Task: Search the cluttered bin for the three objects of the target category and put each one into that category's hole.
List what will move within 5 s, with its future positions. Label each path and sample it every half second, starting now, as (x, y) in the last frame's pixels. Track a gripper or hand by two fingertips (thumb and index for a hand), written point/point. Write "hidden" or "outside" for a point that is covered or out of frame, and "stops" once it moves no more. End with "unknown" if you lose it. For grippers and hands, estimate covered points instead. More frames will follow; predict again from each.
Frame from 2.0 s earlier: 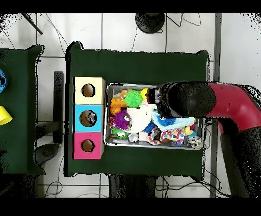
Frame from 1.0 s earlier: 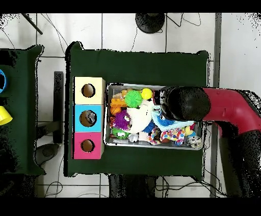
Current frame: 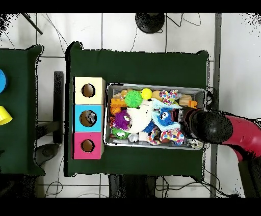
gripper: (175, 111)/(184, 111) (173, 117)/(182, 117) (171, 122)/(180, 123) (174, 128)/(182, 129) (175, 129)/(183, 130) (175, 127)/(182, 129) (182, 126)/(189, 127) (198, 121)/(206, 122) (204, 119)/(213, 120) (203, 119)/(212, 119) (201, 114)/(210, 113)

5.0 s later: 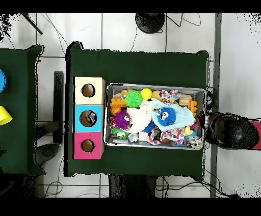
gripper: (202, 115)/(211, 115) (198, 113)/(207, 112) (191, 117)/(200, 115) (188, 118)/(196, 117) (184, 119)/(193, 118) (183, 124)/(191, 123) (183, 129)/(192, 128) (185, 133)/(193, 132) (186, 134)/(194, 133) (184, 135)/(192, 134) (178, 136)/(186, 135)

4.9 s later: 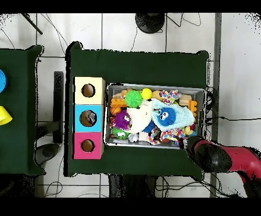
gripper: (179, 136)/(187, 135) (177, 136)/(184, 135) (180, 135)/(188, 134) (189, 133)/(197, 132) (193, 135)/(201, 135) (196, 137)/(204, 137) (193, 139)/(201, 139) (192, 137)/(199, 137) (192, 135)/(199, 135) (193, 133)/(196, 133) (192, 132)/(192, 132)

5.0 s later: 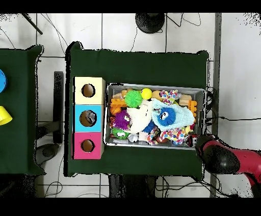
gripper: (192, 132)/(192, 132) (193, 132)/(193, 132) (200, 131)/(200, 131) (198, 131)/(206, 130) (198, 131)/(207, 130) (199, 131)/(207, 130) (197, 135)/(206, 134) (196, 136)/(205, 136) (195, 139)/(203, 142) (190, 142)/(197, 145) (181, 140)/(189, 143)

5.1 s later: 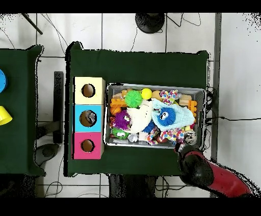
gripper: (180, 140)/(187, 143) (177, 142)/(184, 145) (179, 142)/(186, 145) (180, 144)/(187, 148) (180, 147)/(187, 151) (180, 150)/(186, 154) (182, 149)/(188, 153) (184, 148)/(191, 152) (183, 148)/(190, 152) (182, 148)/(189, 152) (181, 149)/(187, 153)

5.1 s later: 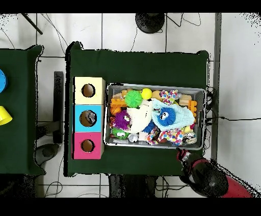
yellow cup: (3, 116) (3, 116) (2, 117) (1, 124) (0, 136) (0, 137) (0, 137) (0, 137) (0, 137) (0, 137) hidden
human hand: outside outside (0, 63)/(0, 75) (0, 115)/(1, 123) outside (0, 113)/(0, 119) outside outside outside outside (0, 154)/(0, 162)
gripper: (181, 149)/(187, 153) (182, 149)/(188, 153) (188, 146)/(195, 150) (197, 141)/(203, 145) (199, 139)/(206, 143) (199, 136)/(206, 140) (200, 135)/(207, 139) (201, 135)/(209, 139) (203, 134)/(210, 138) (199, 133)/(207, 137) (196, 135)/(203, 139)

